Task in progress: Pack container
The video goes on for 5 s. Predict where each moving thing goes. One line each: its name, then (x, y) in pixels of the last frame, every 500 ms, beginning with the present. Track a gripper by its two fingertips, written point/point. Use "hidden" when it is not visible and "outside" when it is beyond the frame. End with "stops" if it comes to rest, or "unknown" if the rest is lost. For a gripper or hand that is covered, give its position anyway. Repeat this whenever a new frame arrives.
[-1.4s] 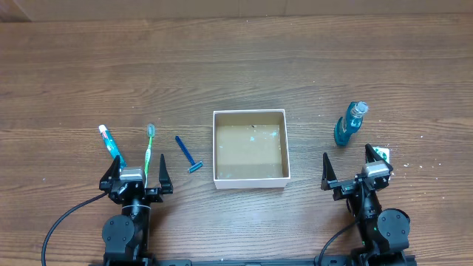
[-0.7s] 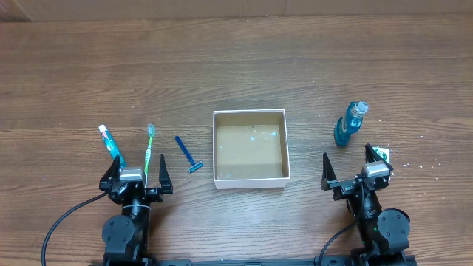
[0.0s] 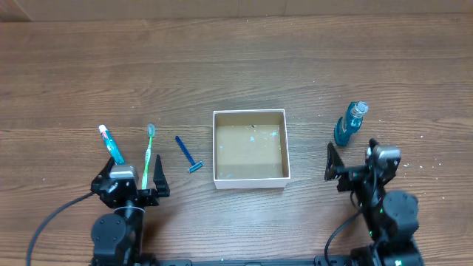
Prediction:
blue mouthwash bottle: (350, 124) (350, 124) (350, 124) (350, 124) (349, 125) (336, 126) (274, 126) (235, 128) (232, 132) stops
robot's left gripper: (115, 159)/(157, 157) (106, 140)/(151, 134) (115, 144)/(159, 140) stops
robot's right gripper: (331, 145)/(370, 141) (335, 82)/(378, 83) (347, 84)/(389, 89) (337, 112)/(373, 119) (344, 114)/(361, 118) (348, 110)/(361, 113) (252, 118)/(267, 116) (229, 121)/(242, 120) (217, 123)/(254, 119) (377, 87)/(416, 112) (371, 146)/(403, 165)

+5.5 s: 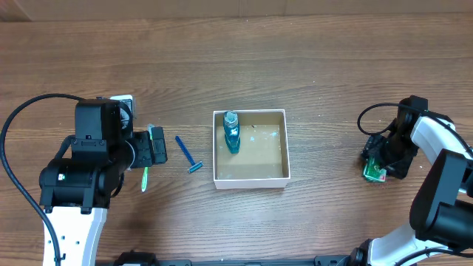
green soap packet: (376, 166) (375, 137) (275, 129) (267, 139) (264, 141) (264, 140) (264, 140) (264, 140) (264, 140) hidden (264, 140)
blue razor: (188, 154) (188, 154) (188, 154) (188, 154) (188, 154) (188, 154) (189, 151) (195, 132) hidden (251, 165) (251, 165)
robot's left gripper: (118, 144)/(161, 139) (118, 143)/(161, 139) (118, 144)/(161, 139) (118, 144)/(161, 140) (123, 141)/(165, 136) (166, 153)/(201, 144) (173, 163)/(194, 157) (179, 158)/(180, 157) (247, 137)/(249, 138) (249, 155)/(254, 163) (236, 141)/(254, 159)
robot's right gripper: (365, 162)/(387, 173) (368, 145)/(383, 153) (267, 123)/(284, 120) (251, 136)/(277, 132) (295, 88)/(338, 90) (375, 106)/(411, 127) stops

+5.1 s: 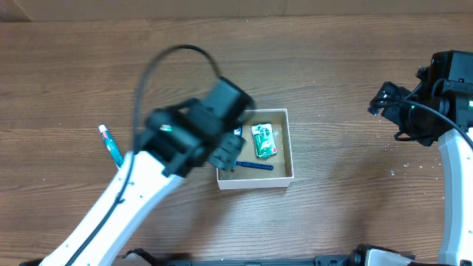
green toothbrush: hidden (148, 157) (151, 155) (159, 150) hidden hidden (255, 172) stops
robot's left gripper: (202, 130)/(231, 149) (132, 153)/(164, 147) (142, 158)/(167, 154) (155, 162)/(155, 161) (220, 135)/(220, 135) (251, 158)/(252, 159) (245, 133)/(257, 151) (68, 124)/(111, 107) (99, 167)/(129, 149) (114, 159)/(117, 157) (156, 107)/(158, 107)

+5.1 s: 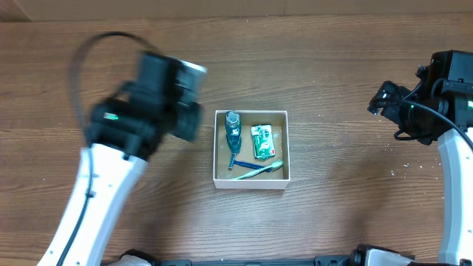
robot's left gripper: (185, 112)/(187, 113) (249, 160)/(250, 162) (239, 152)/(252, 171) (162, 87)/(207, 96) (118, 89)/(161, 79) (103, 138)/(151, 131) (110, 201)/(153, 192) (110, 201)/(153, 192) (110, 201)/(153, 192) (110, 201)/(153, 192) (108, 194)/(150, 183)
robot's right gripper: (373, 103)/(408, 124) (372, 105)/(407, 125) (372, 105)/(407, 125) (346, 82)/(384, 93) (323, 78)/(360, 83) (345, 123)/(387, 129) (346, 159)/(385, 169) (353, 148)/(395, 148) (333, 153)/(372, 148) stops

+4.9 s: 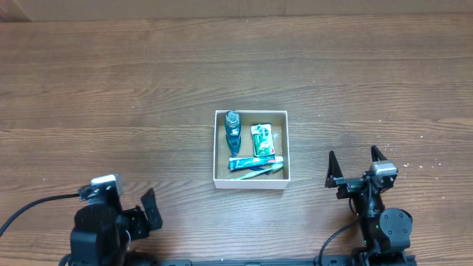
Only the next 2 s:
robot's left gripper: (109, 200)/(152, 190) (119, 154)/(162, 154) (127, 156)/(168, 158) stops

